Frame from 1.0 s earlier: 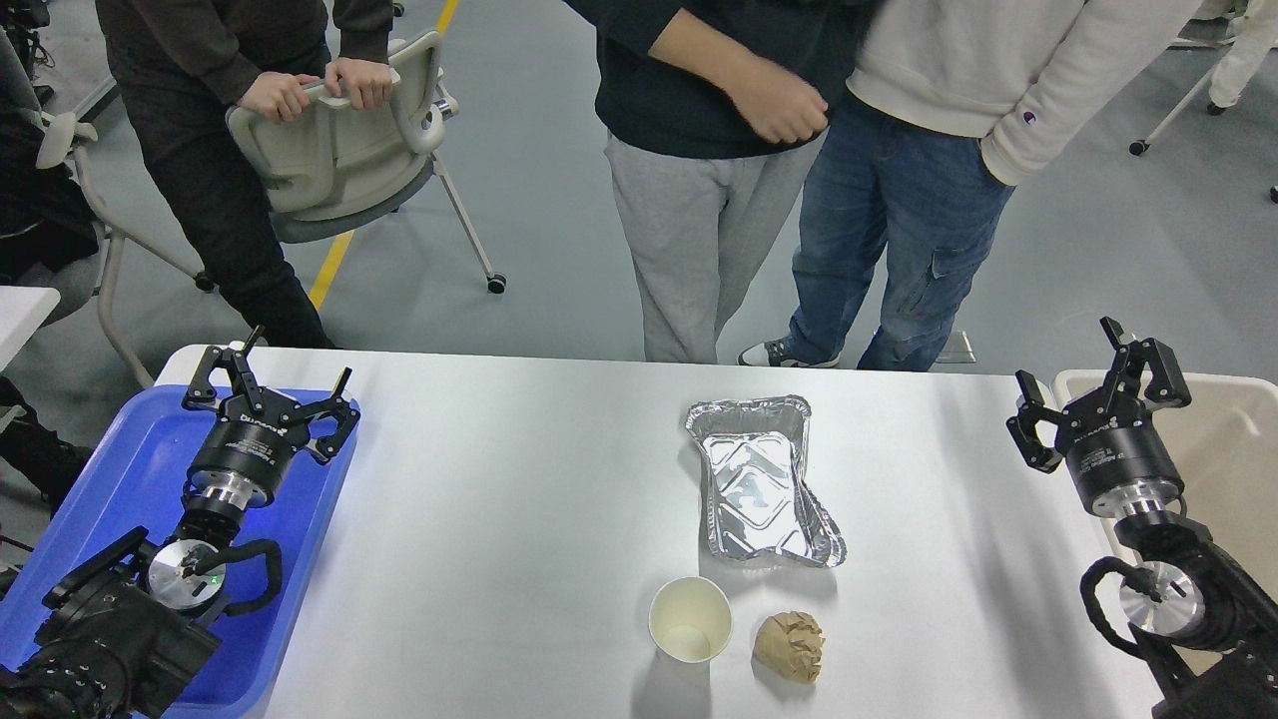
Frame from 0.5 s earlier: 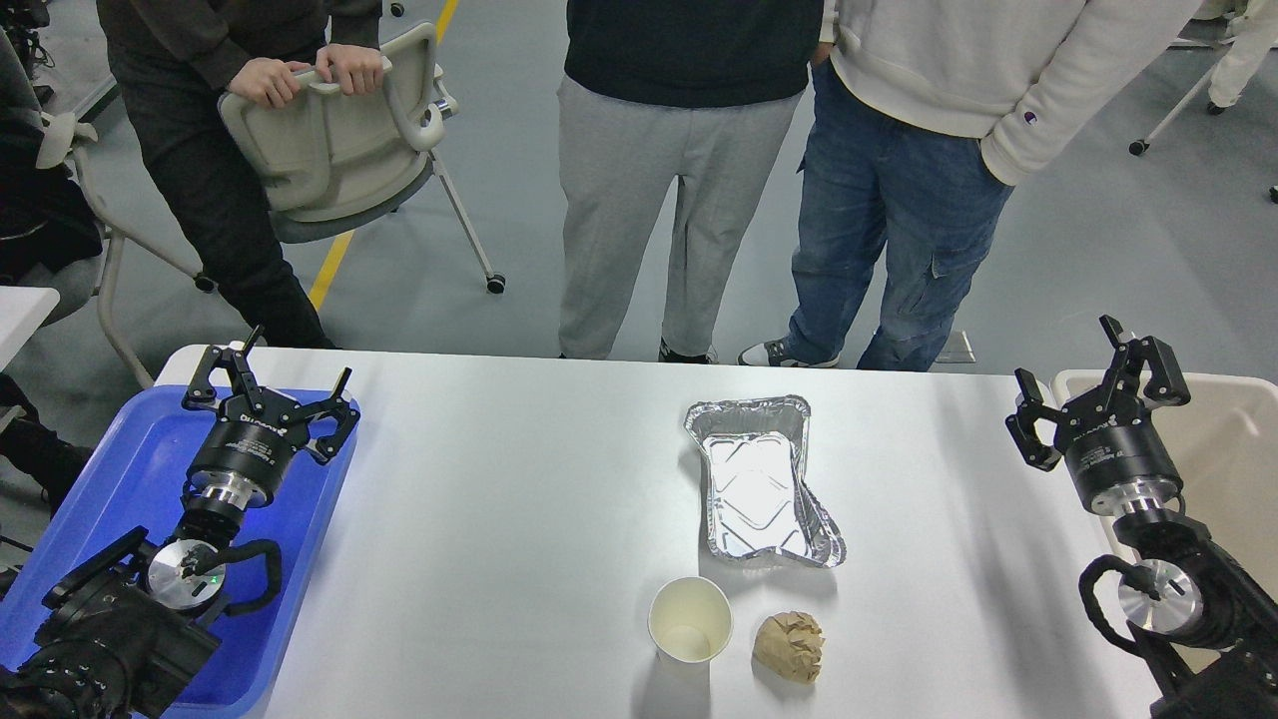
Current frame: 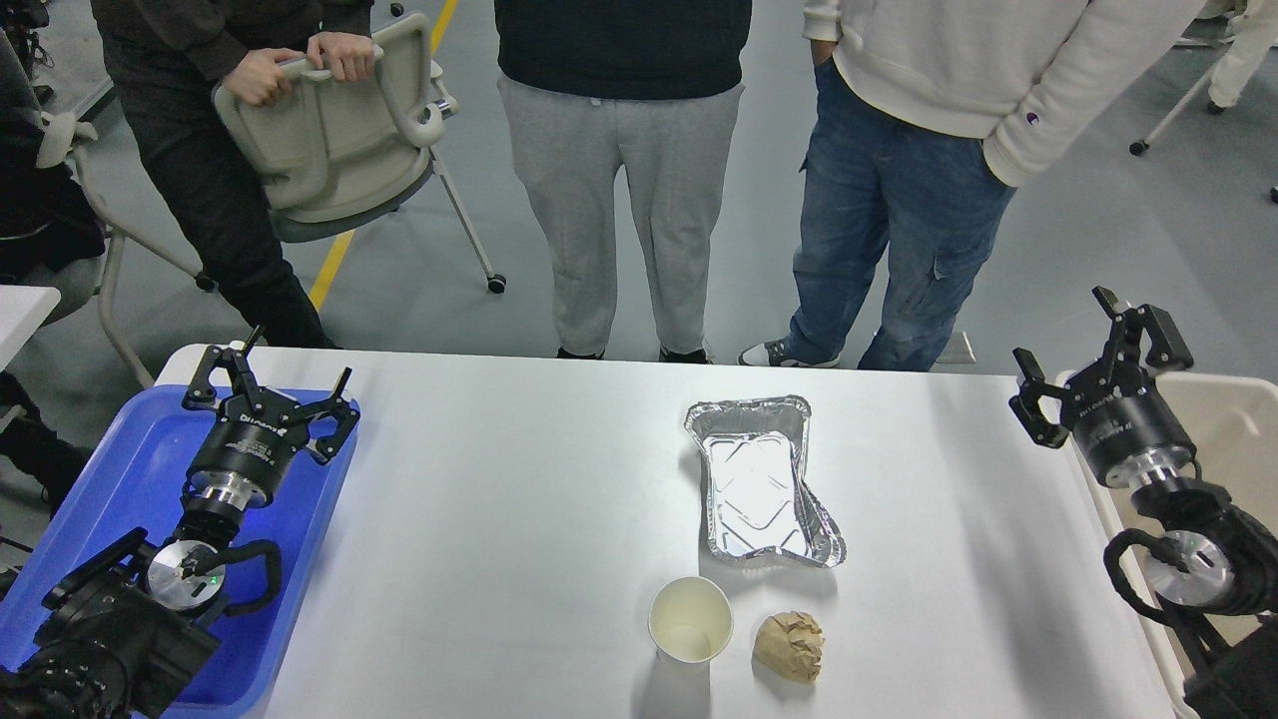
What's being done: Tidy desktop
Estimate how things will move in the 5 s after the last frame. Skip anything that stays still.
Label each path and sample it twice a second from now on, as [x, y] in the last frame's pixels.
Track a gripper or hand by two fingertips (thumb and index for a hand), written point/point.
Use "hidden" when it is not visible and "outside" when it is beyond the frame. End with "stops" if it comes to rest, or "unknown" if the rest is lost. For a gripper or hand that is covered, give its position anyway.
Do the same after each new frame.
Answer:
white paper cup: [691, 621] [691, 621] [691, 621] [691, 621] [691, 621] [691, 621] [697, 633] [706, 624] [747, 523] [791, 417] hidden
hand of person holding chair on the left: [301, 56]/[288, 88] [305, 61]/[290, 93] [308, 65]/[292, 97] [311, 71]/[295, 103] [315, 76]/[300, 108] [317, 78]/[300, 108] [317, 78]/[300, 108] [317, 76]/[299, 108] [303, 81]/[290, 112] [290, 89]/[279, 117] [289, 92]/[278, 120]
hand of person holding chair on the right: [313, 62]/[338, 78] [317, 68]/[341, 83] [321, 74]/[344, 89] [326, 81]/[348, 96] [329, 88]/[353, 102] [332, 90]/[353, 104] [331, 90]/[353, 104] [329, 90]/[353, 104] [336, 87]/[361, 103] [344, 86]/[372, 105] [345, 86]/[372, 105]
robot's right gripper: [1105, 282]/[1030, 337] [969, 258]/[947, 330] [760, 488]/[810, 484] [683, 613]/[728, 556] [674, 618]/[717, 557] [680, 609]/[703, 579] [689, 611]/[689, 611] [697, 602]/[697, 602] [740, 453]/[740, 453] [771, 377]/[771, 377] [979, 315]/[979, 315]

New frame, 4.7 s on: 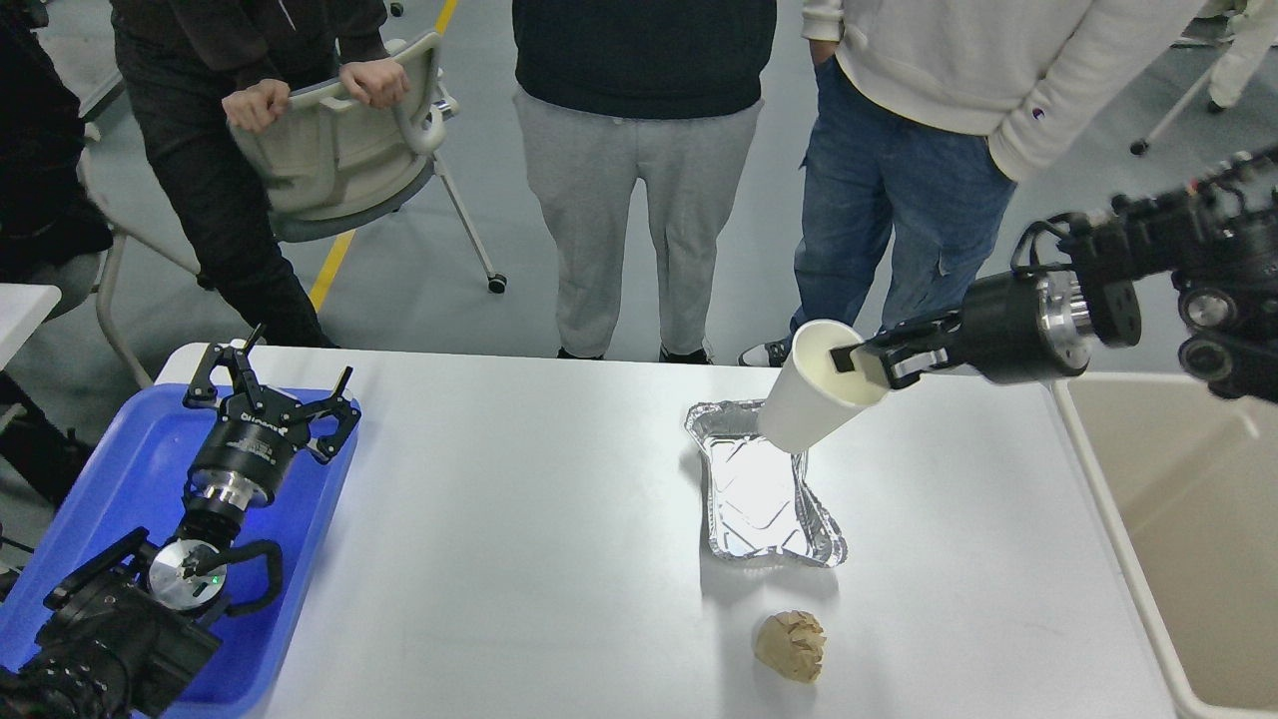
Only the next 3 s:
robot's right gripper: [825, 353]/[825, 353] [1111, 333]/[1111, 333] outside outside outside outside [1276, 359]/[1193, 412]

